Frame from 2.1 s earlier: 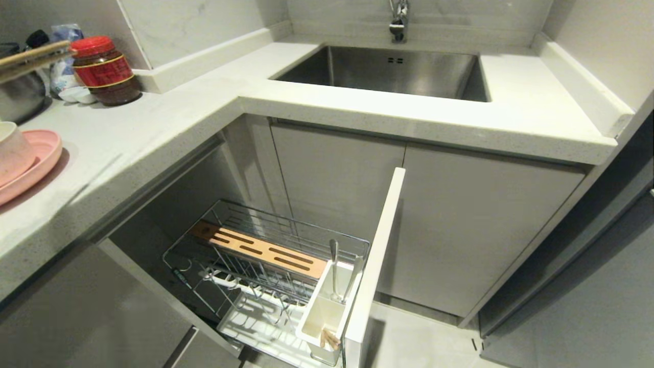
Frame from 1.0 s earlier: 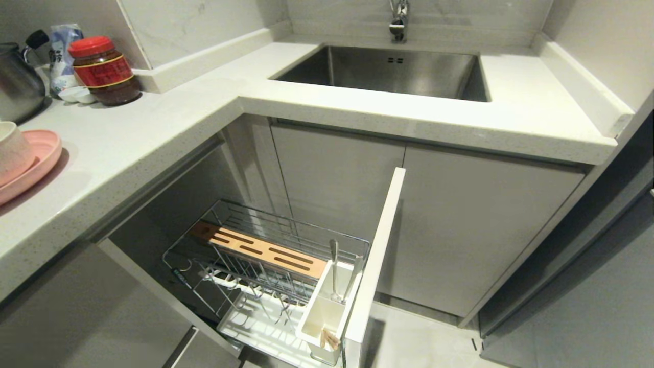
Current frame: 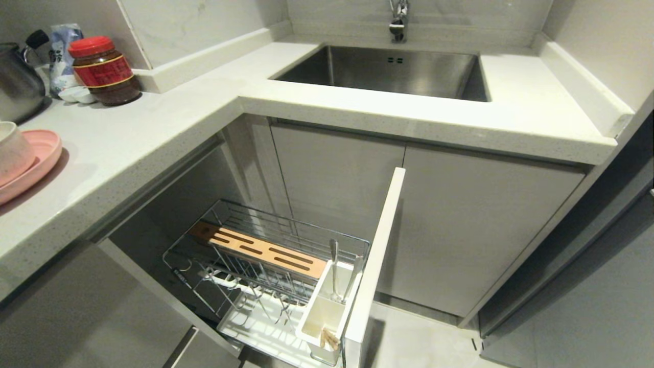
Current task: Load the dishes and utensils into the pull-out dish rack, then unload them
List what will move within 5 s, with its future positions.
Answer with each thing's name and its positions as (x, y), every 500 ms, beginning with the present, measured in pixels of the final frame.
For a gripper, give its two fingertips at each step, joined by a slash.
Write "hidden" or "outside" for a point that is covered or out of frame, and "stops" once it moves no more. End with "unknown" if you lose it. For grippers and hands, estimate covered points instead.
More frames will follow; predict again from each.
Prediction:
robot's left gripper: outside outside outside outside outside outside outside outside outside (158, 72)/(159, 72) (262, 193)/(263, 193)

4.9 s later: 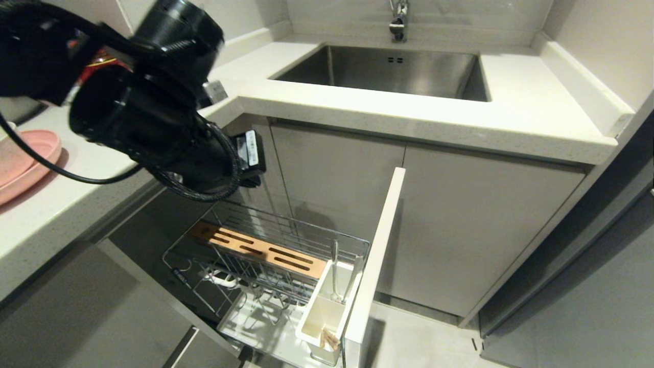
metal fork: (334, 271) (334, 271) (334, 271) (334, 271) (334, 271) (334, 271) (339, 273) (334, 265) (314, 238) (283, 185) (202, 102)
robot's left gripper: (254, 183)/(255, 183) (297, 237)/(318, 233) (304, 256)/(342, 244) (308, 259)/(350, 243) (311, 261)/(350, 245) (333, 255)/(333, 255) (334, 255)/(335, 255) (325, 241)/(326, 240) (306, 214)/(307, 214) (271, 165)/(272, 164) (162, 62)/(163, 61)

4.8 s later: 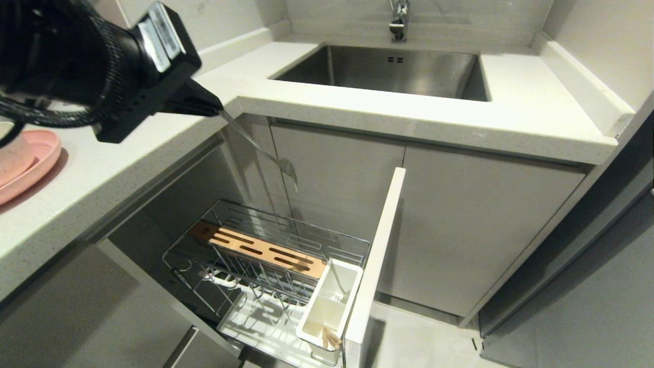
metal fork: (257, 146) (120, 36) (63, 40) (16, 54) (28, 95) (27, 113) (23, 119) hidden (23, 146) (28, 149) (32, 151)
large pink plate: (22, 167) (22, 167) (22, 167) (22, 167) (22, 167) (22, 167) (24, 165) (35, 153) (36, 159) stops
robot's left gripper: (218, 109)/(219, 109) outside outside outside outside outside (14, 66)/(16, 66) (26, 106)/(28, 106) (3, 120)/(5, 120) (8, 127)/(9, 127) outside/(39, 130)

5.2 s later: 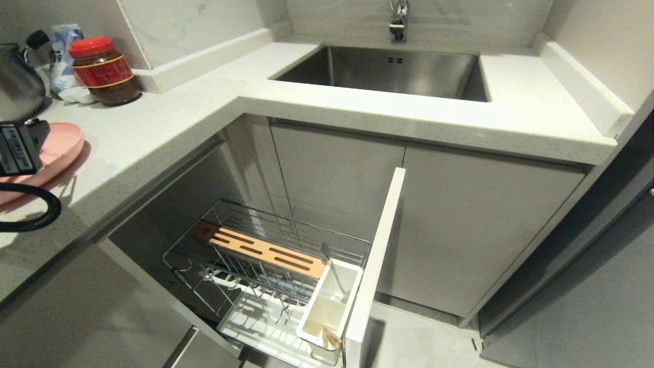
pull-out dish rack drawer: (291, 284) (291, 284) (291, 284) (291, 284) (291, 284) (291, 284) (291, 284) (286, 282) (273, 278) (252, 271) (233, 262)
robot's left gripper: outside/(49, 130) outside/(63, 124) outside/(62, 101) outside (196, 48)/(197, 47) (366, 160)/(367, 159) (407, 231)/(408, 231) (396, 247)/(397, 247) (370, 231)/(371, 231) (319, 203)/(320, 203) (269, 193)/(270, 194)

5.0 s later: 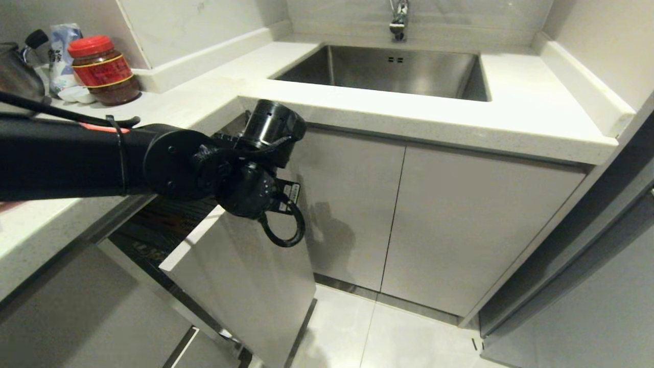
pull-out dish rack drawer: (233, 262) (218, 254) (208, 249) (198, 245) stops
robot's left gripper: (269, 193)/(270, 194) (233, 186)/(234, 186) (217, 180)/(218, 180) (210, 181)/(211, 181) (216, 181)/(217, 181) (235, 148)/(236, 148) (144, 66)/(145, 66) outside outside outside outside

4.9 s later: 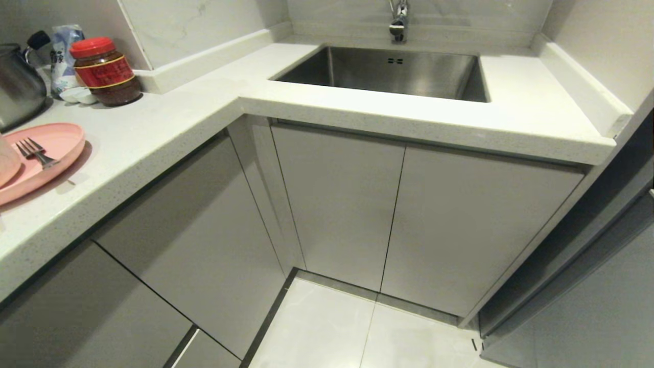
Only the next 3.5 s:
metal fork: (36, 153) (65, 162) (95, 170) (123, 178) (136, 183) (142, 186) stops
wooden chopsticks: hidden hidden hidden (56, 182) (74, 185) (83, 186) stops
large pink plate: (35, 162) (56, 170) (77, 179) (97, 187) (110, 192) (118, 194) stops
white bowl: (4, 160) (25, 167) (46, 174) (66, 181) (82, 186) (91, 189) stops
pull-out dish rack drawer: (196, 244) (207, 254) (217, 264) (227, 273) (232, 278) stops

